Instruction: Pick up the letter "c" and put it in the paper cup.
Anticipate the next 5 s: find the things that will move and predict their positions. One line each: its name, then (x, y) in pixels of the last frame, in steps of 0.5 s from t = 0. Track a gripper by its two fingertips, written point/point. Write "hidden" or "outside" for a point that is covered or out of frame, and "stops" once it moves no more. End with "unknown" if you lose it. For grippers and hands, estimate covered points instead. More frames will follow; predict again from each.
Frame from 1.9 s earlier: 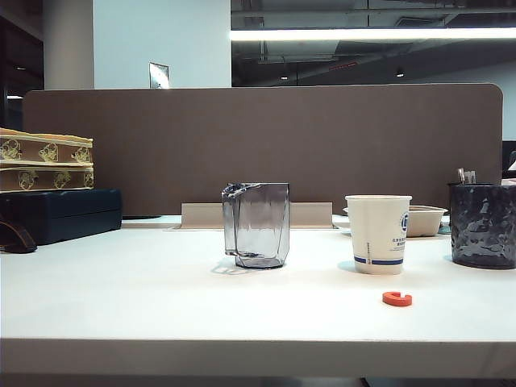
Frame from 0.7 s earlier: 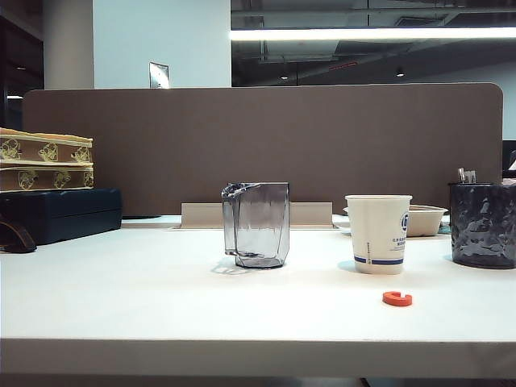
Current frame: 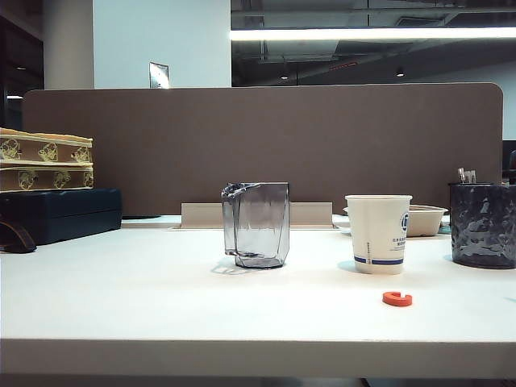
robot's left gripper: outside (29, 81)/(35, 79) (68, 140)/(73, 139) (97, 176)/(104, 176) (112, 204)/(120, 205) (127, 201)/(134, 201) stops
robot's right gripper: outside (494, 94)/(512, 99) (464, 159)/(480, 159) (434, 195)/(450, 196) (411, 232)/(430, 234) (397, 273)/(417, 270) (403, 290)/(424, 285) (395, 302)/(419, 296) (391, 301)/(415, 294) (384, 300)/(408, 293) (386, 299)/(408, 293)

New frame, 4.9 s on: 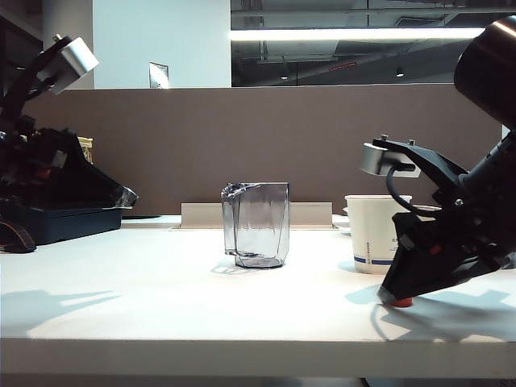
red letter c: (397, 299) (400, 298) (402, 298) (404, 297) (405, 296) (389, 263) (367, 191) (380, 173) (397, 177) hidden hidden
robot's right gripper: (385, 300)/(408, 293) (386, 299)/(408, 294) (390, 298)/(406, 295) (394, 298)/(409, 294) (394, 295)/(407, 291) (378, 265)/(391, 263) (355, 188)/(368, 188) (365, 159)/(377, 155) (383, 179)/(395, 175) (364, 187)/(376, 184) (362, 190)/(380, 186)

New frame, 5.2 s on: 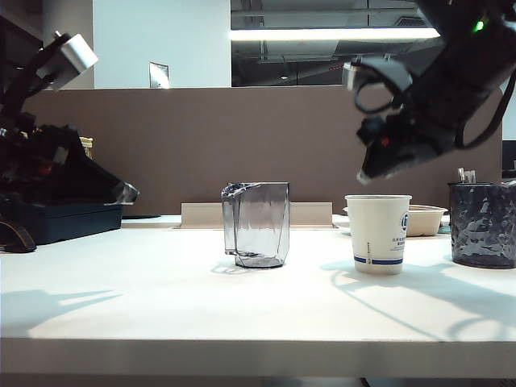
robot's left gripper: (130, 198)/(137, 198) (120, 121)/(128, 121) (69, 79)/(77, 77) (20, 71)/(27, 68) (3, 73)/(9, 71) (1, 70)/(2, 70) outside stops
robot's right gripper: (363, 178)/(381, 174) (385, 117)/(401, 114) (421, 100)/(426, 99) (445, 70)/(447, 70) (480, 41)/(482, 41) outside outside outside outside outside outside

